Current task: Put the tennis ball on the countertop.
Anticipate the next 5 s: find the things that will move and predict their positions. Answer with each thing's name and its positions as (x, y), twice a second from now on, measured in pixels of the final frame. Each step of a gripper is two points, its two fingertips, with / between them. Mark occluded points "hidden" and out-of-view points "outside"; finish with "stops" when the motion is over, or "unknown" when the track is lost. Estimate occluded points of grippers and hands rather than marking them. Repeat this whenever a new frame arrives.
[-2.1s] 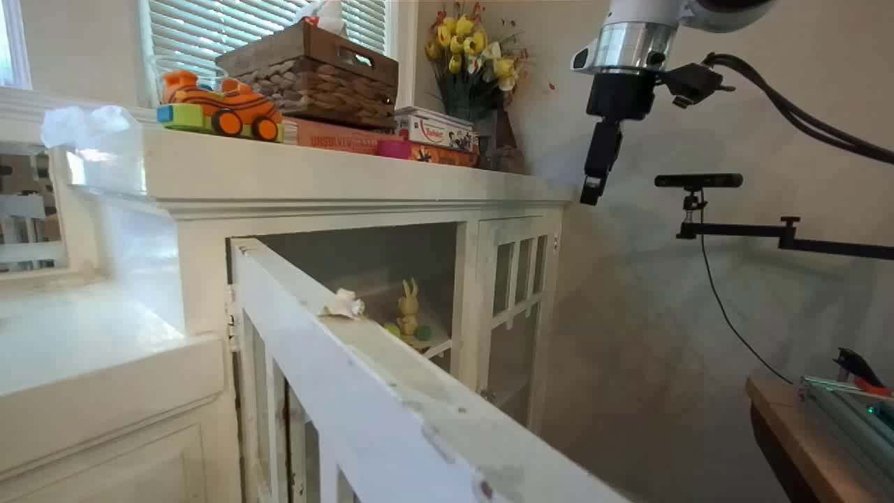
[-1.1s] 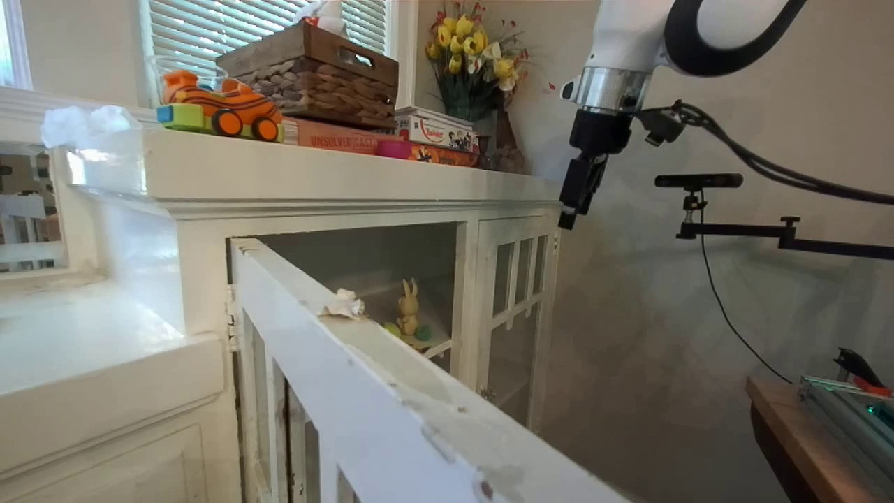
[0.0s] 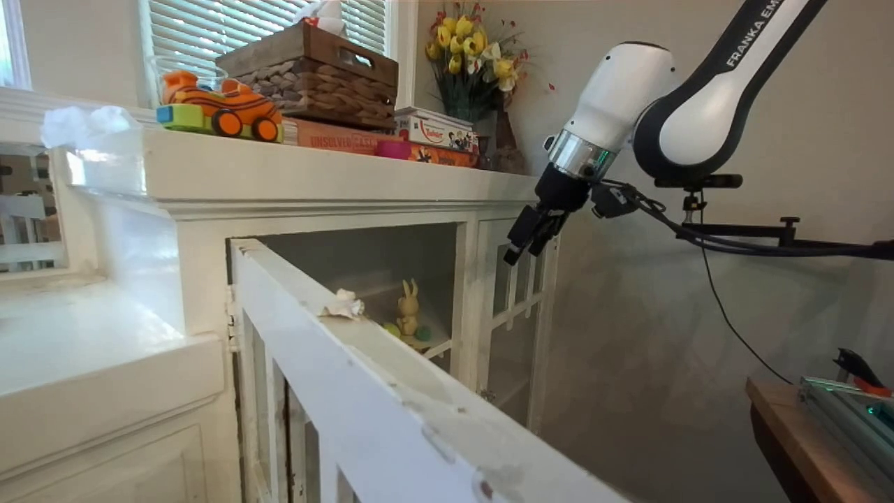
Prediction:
gripper: (532, 254)/(510, 263) (504, 275)/(481, 280) (505, 277)/(482, 282) (493, 284)/(471, 291) (463, 297)/(439, 305) (446, 298)/(423, 309) (433, 303)/(409, 316) (421, 305)/(398, 320) (414, 309)/(392, 325) (417, 317)/(395, 335) (417, 319)/(395, 338)

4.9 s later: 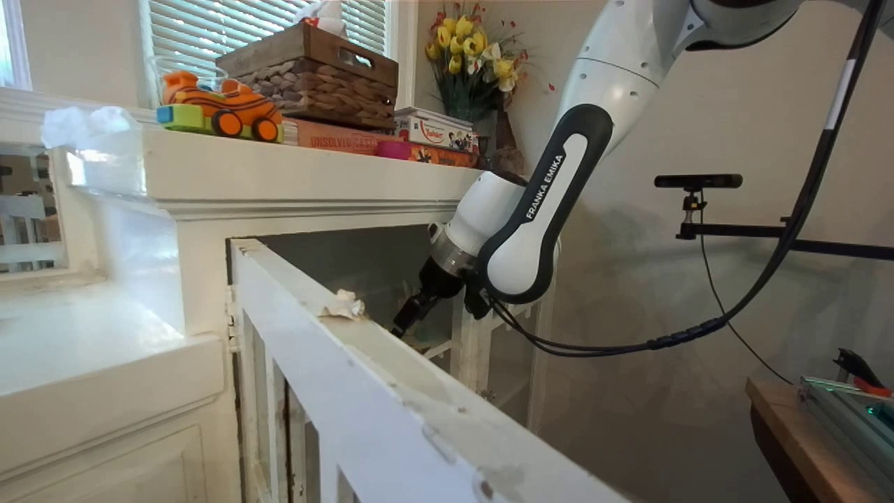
gripper: (417, 318)/(396, 337) (413, 324)/(391, 343) (401, 334)/(388, 344) (394, 339)/(391, 341) (389, 316)/(375, 327) (399, 305)/(378, 324) (401, 306)/(379, 325) (402, 310)/(381, 330) (404, 318)/(383, 338) (402, 319)/(381, 340) (400, 323)/(378, 344)

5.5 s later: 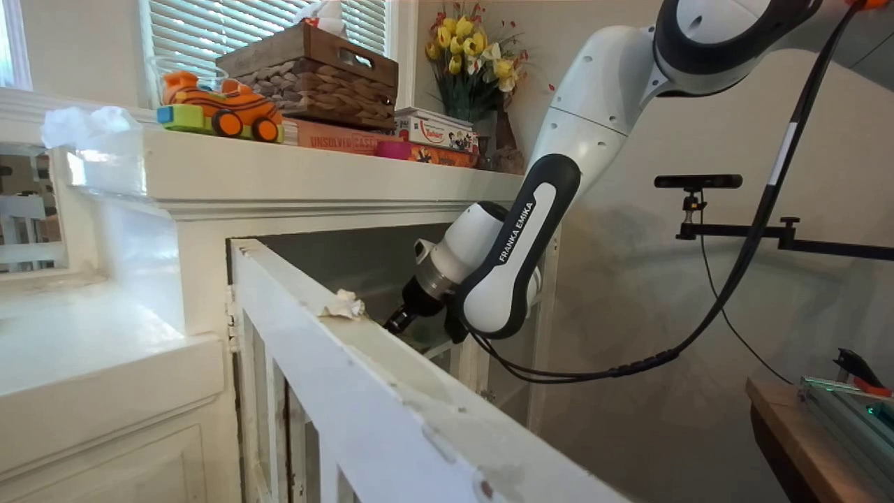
yellow-green tennis ball: hidden hidden hidden hidden hidden (385, 327) (415, 333) (446, 332) (465, 318) (470, 315) (482, 314)
gripper: (393, 331)/(376, 347) (389, 331)/(375, 345) (387, 330)/(373, 343) (384, 327)/(369, 341) (384, 323)/(370, 337) (399, 320)/(385, 334) (427, 341)/(418, 357) (462, 345)/(457, 357) (477, 314)/(473, 323) (480, 313)/(476, 323) (495, 317)/(492, 326)

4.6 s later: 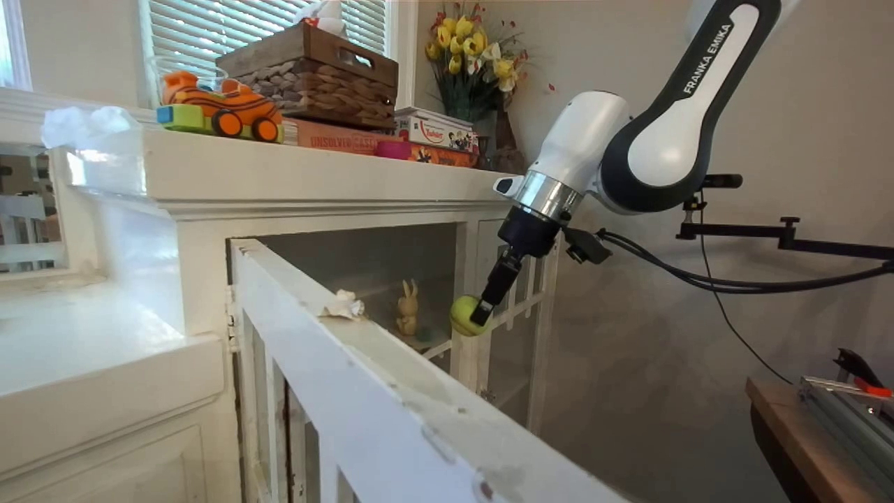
yellow-green tennis ball: (471, 316) (485, 312) (490, 291) (486, 262) (480, 229) (479, 202) (480, 175) (467, 149) (452, 131) (436, 116) (422, 104)
gripper: (481, 314)/(477, 323) (498, 315)/(495, 323) (501, 286)/(498, 295) (496, 262)/(493, 269) (488, 227)/(485, 233) (495, 206)/(493, 209) (491, 178)/(487, 179) (478, 153)/(473, 152) (465, 127)/(456, 123) (449, 114)/(437, 110) (434, 112)/(419, 106)

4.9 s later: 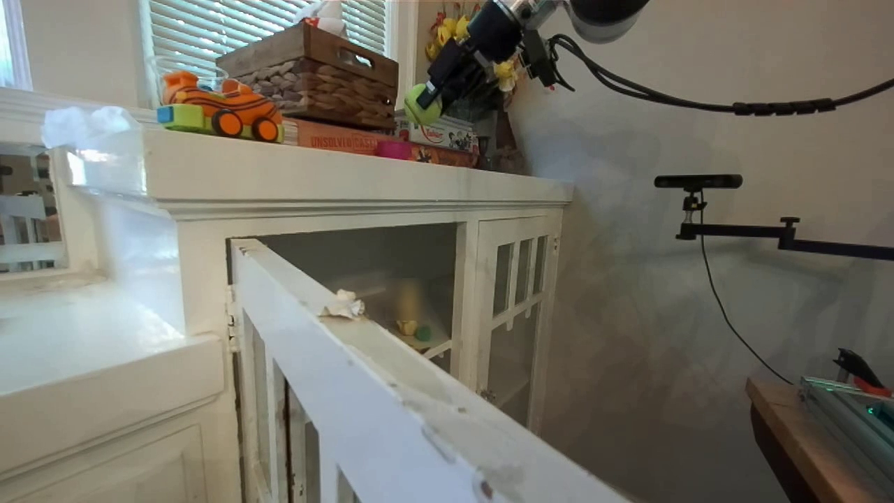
yellow-green tennis ball: (423, 103) (416, 108) (408, 112) (403, 116) (398, 123) (396, 126) stops
gripper: (436, 112)/(422, 106) (425, 115)/(408, 106) (422, 119)/(404, 112) (418, 125)/(399, 117) (413, 130)/(394, 124) (412, 133)/(393, 127) (408, 139)/(388, 133) (409, 139)/(389, 133) (409, 139)/(389, 133) (417, 139)/(388, 131) (419, 140)/(389, 133)

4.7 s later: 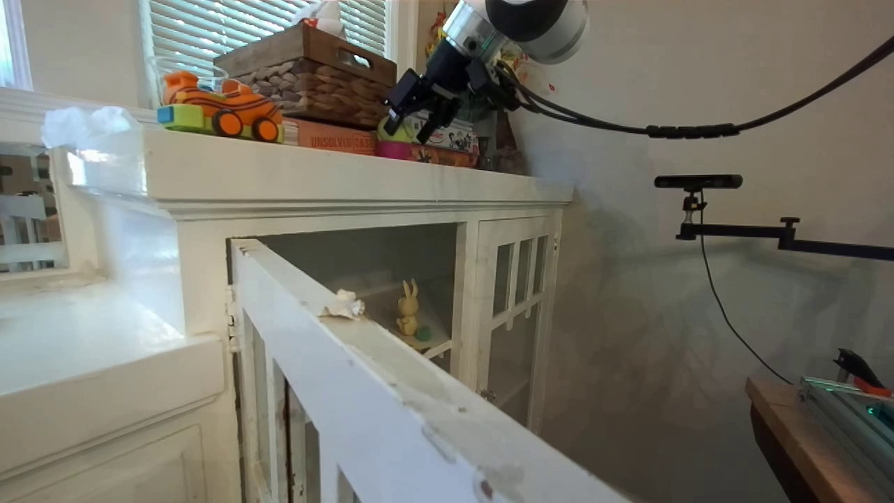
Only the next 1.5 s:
gripper: (419, 140)/(389, 132) (425, 138)/(397, 130) (452, 133)/(429, 124) (469, 137)/(447, 128)

